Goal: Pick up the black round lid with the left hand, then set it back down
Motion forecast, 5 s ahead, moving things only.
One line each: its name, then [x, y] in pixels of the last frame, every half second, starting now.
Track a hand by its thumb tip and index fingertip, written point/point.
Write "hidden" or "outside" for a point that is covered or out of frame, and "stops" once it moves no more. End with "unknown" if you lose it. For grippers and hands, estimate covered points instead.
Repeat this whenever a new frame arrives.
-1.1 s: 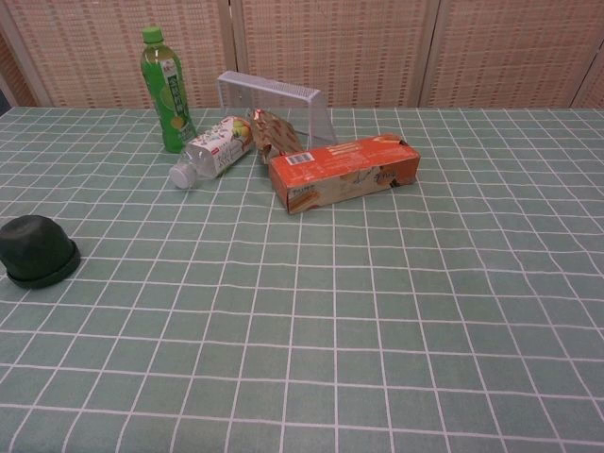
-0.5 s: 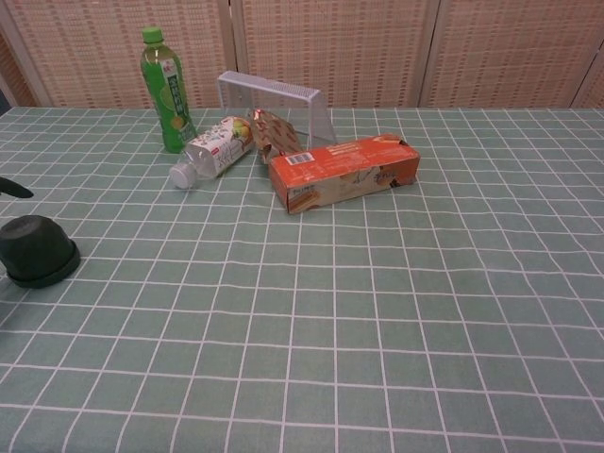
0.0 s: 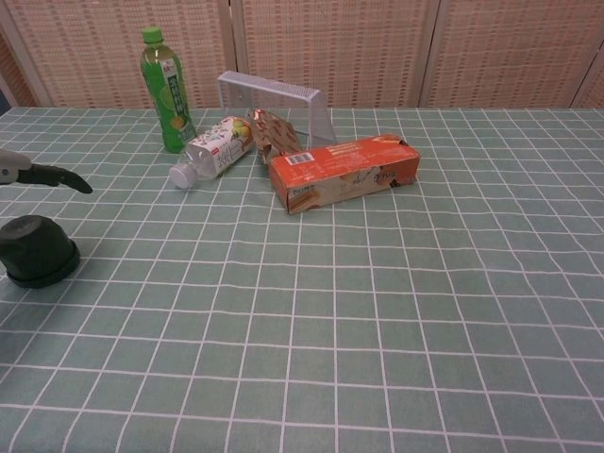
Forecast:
black dome-shaped lid: [35, 247] [35, 247] [35, 247] [34, 248] [32, 248] [32, 247] [35, 244] [54, 202] [63, 144] [53, 142] hidden
black round tray: [44, 263] [44, 263] [44, 263] [43, 264] [41, 264] [42, 263] [46, 261] [76, 216] [94, 148] [83, 147] [31, 199]
left robot hand: [0, 238]/[91, 192] [15, 260]/[107, 217] [9, 267]/[92, 224] [10, 269]/[80, 233] [11, 270]/[71, 243] [11, 269]/[71, 241] [15, 268]/[74, 235] [36, 219]/[89, 187] [41, 148]/[85, 119] [33, 147]/[75, 117] outside

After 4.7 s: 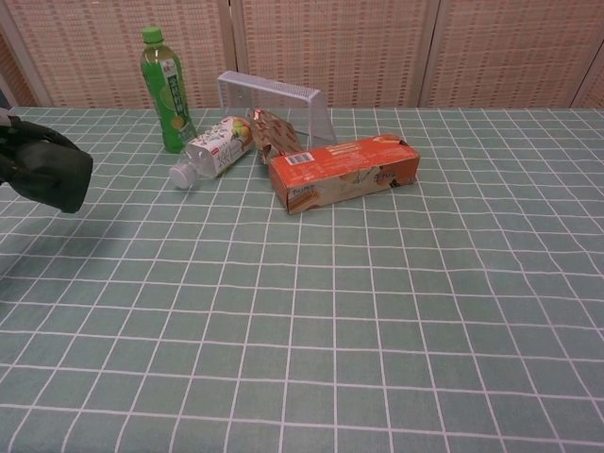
black dome-shaped lid: [47, 174] hidden [0, 210] [47, 202] [38, 226] [36, 232] [37, 233] [35, 232] [34, 231] [34, 229] [29, 213]
black round tray: [76, 183] [0, 210] [0, 224] [66, 218] [51, 242] stops
left robot hand: [28, 178]/[78, 151] outside [0, 229]/[15, 199] [36, 224]/[84, 190] [22, 249]/[75, 216] [16, 256]/[80, 218] [13, 257]/[88, 212] [11, 252]/[86, 205] [11, 248]/[68, 205] [12, 243]/[59, 210] [5, 225]/[51, 191]

